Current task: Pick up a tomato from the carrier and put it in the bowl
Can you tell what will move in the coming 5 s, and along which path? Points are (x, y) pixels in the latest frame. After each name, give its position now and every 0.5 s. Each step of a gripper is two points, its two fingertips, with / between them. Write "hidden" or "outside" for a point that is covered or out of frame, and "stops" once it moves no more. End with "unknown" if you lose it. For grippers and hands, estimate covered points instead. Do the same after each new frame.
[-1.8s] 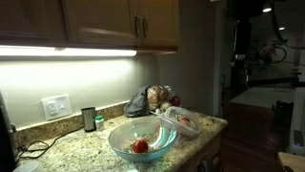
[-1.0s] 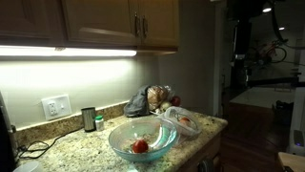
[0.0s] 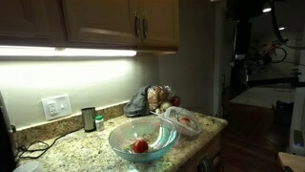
black robot gripper: (240, 72)/(234, 72) (236, 71)/(232, 70) (232, 69)/(231, 68) (228, 68)/(229, 66) (223, 71)/(226, 67) (220, 73)/(224, 68) (218, 74)/(223, 69) (215, 77)/(222, 71) (211, 83)/(221, 75) (206, 87)/(218, 78) (202, 87)/(215, 79)

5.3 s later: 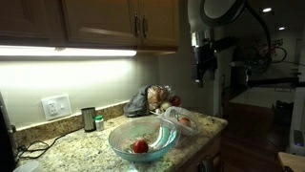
black robot gripper: (200, 87)/(213, 79) (195, 88)/(209, 80) (191, 87)/(204, 80) (188, 86)/(200, 79) (187, 86)/(200, 79) (185, 89)/(198, 82) (185, 95)/(198, 87) (186, 100)/(199, 92) (187, 105)/(200, 97) (186, 109)/(199, 100) (184, 110)/(197, 102)

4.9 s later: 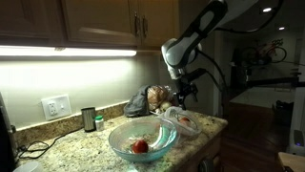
black robot gripper: (184, 110)/(197, 102) (184, 111)/(196, 103) (183, 113)/(195, 105) (181, 116)/(194, 107) (179, 120)/(192, 112) (176, 121)/(189, 113) (172, 121)/(186, 114) (169, 121)/(184, 114) (171, 121)/(185, 114) (172, 120)/(185, 112) (173, 119)/(186, 111)

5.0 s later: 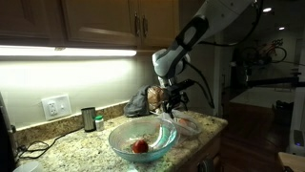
black robot gripper: (173, 119)/(186, 111) (177, 122)/(186, 116) (180, 121)/(186, 118) (183, 120)/(189, 117) (185, 122)/(192, 118) (185, 122)/(191, 118) (183, 121)/(191, 118) (183, 121)/(189, 118) stops

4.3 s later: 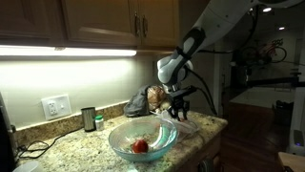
black robot gripper: (179, 122)/(186, 120) (180, 121)/(187, 119) (182, 120)/(188, 118) (183, 119)/(190, 117) (182, 119)/(192, 117) (180, 119)/(194, 116) (180, 119)/(195, 116) (178, 118)/(194, 115) (175, 118)/(191, 114) (175, 119)/(191, 116) (174, 121)/(191, 118)

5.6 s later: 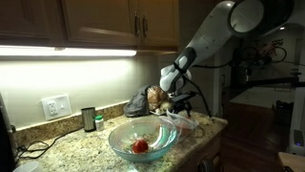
black robot gripper: (174, 120)/(190, 117) (173, 120)/(189, 117) (172, 121)/(187, 118) (172, 120)/(188, 118) (174, 120)/(190, 117) (177, 121)/(192, 118) (179, 122)/(193, 119) (181, 123)/(193, 120) (181, 121)/(193, 118) (181, 120)/(193, 117) (181, 118)/(193, 115)

